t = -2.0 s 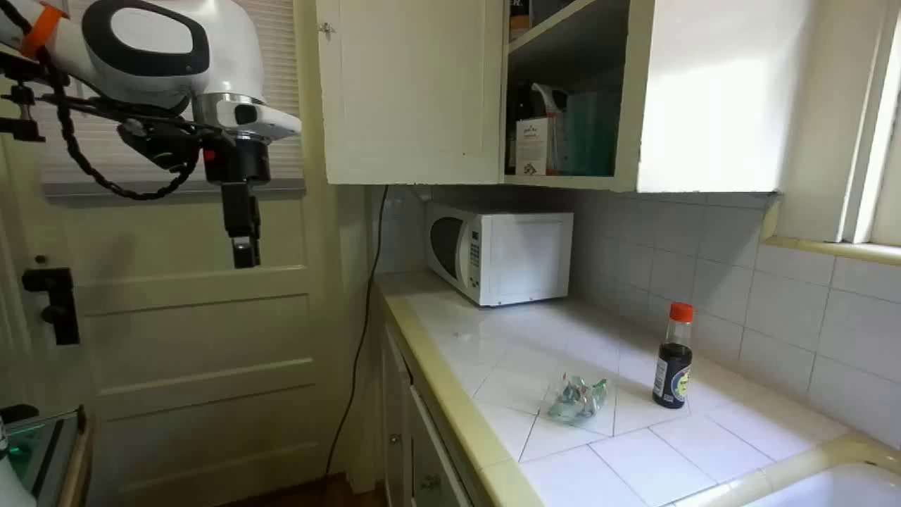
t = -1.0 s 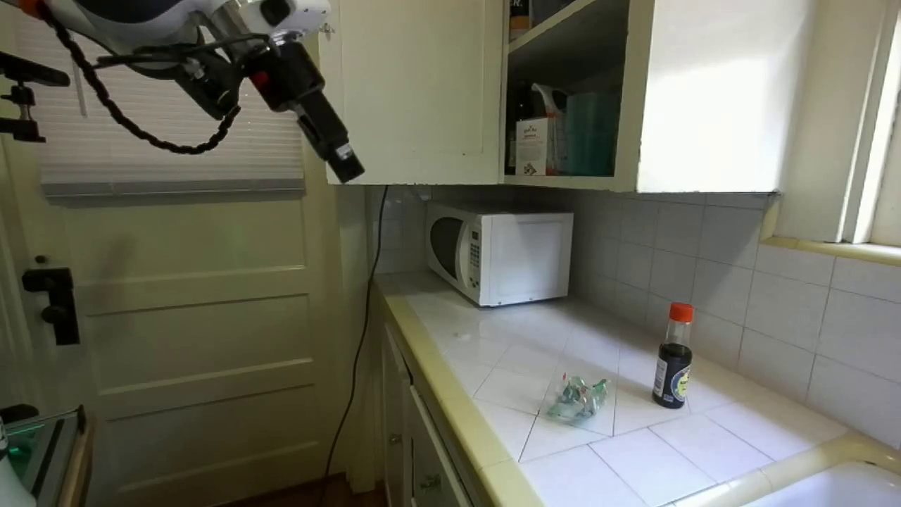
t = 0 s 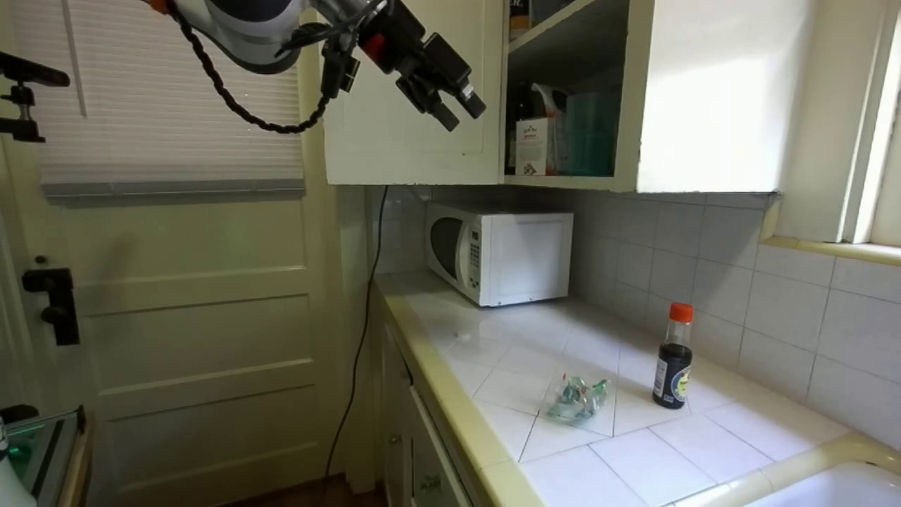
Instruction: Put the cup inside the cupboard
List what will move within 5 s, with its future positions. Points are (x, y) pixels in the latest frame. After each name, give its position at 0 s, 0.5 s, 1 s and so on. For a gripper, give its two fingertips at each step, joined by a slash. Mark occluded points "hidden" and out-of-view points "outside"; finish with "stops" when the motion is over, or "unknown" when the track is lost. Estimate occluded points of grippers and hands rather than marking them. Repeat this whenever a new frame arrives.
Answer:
teal plastic cup: (591, 134) (591, 134) (591, 134) (591, 134) (591, 134) (591, 134) (591, 134) (591, 134) (582, 133) (558, 109) (527, 70)
gripper: (480, 114)/(456, 128) (504, 97)/(476, 114) (557, 118)/(524, 133) (555, 127)/(522, 140) (577, 148)/(544, 159) (586, 156)/(553, 165) (601, 161)/(568, 170) (605, 163)/(577, 172) (604, 162)/(577, 172) (581, 156)/(558, 166) (555, 113)/(531, 130)

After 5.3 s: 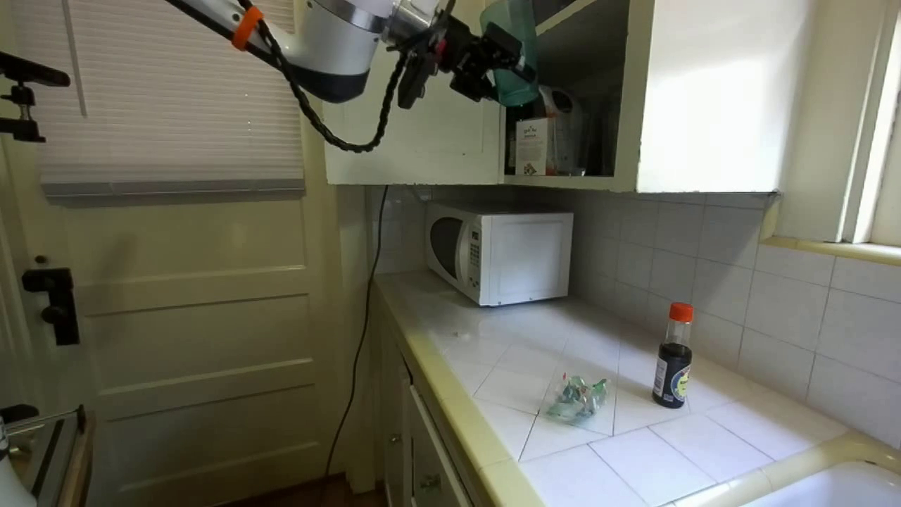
teal plastic cup: (511, 49) (493, 30) (475, 11) hidden hidden hidden hidden hidden hidden hidden hidden
gripper: (533, 79)/(510, 102) (513, 18)/(489, 45) (496, 32)/(470, 54) outside/(495, 7) outside outside outside outside outside outside outside

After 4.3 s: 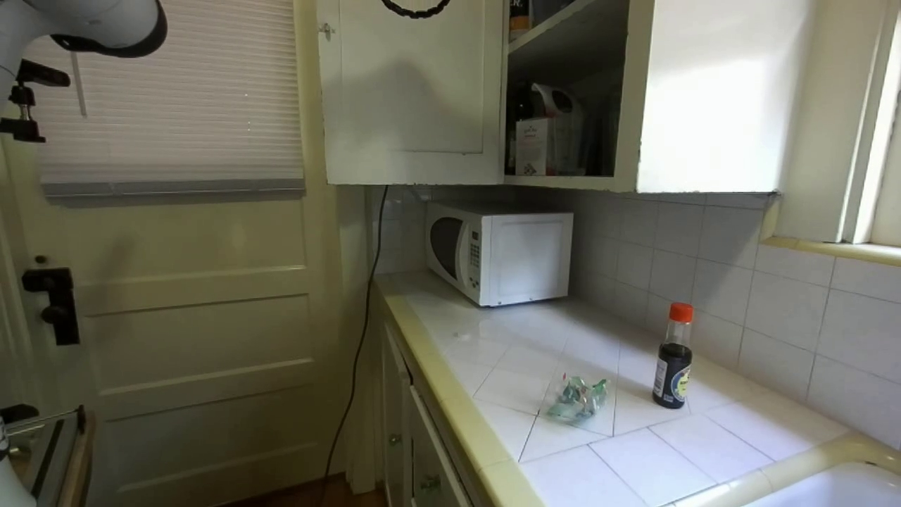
gripper: outside outside outside outside outside stops

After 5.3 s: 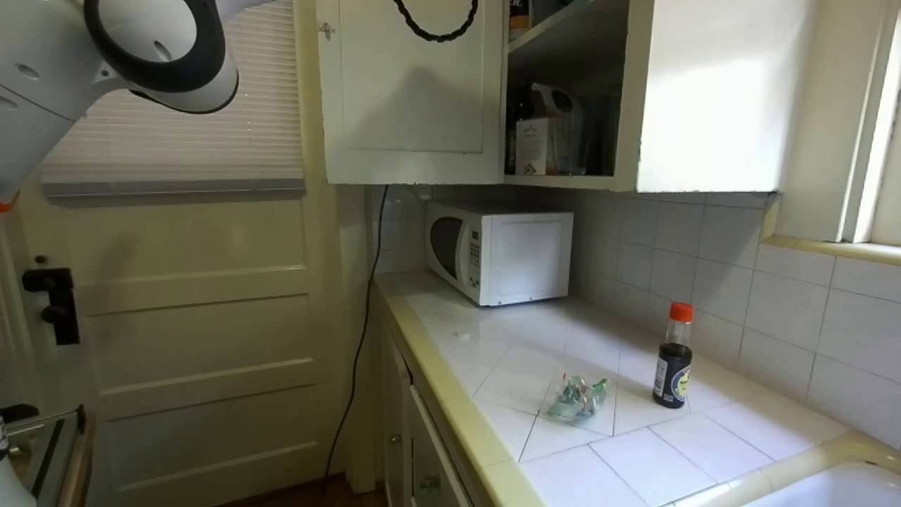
gripper: outside/(572, 2) outside/(570, 4) outside/(570, 3) outside outside outside outside outside outside outside outside

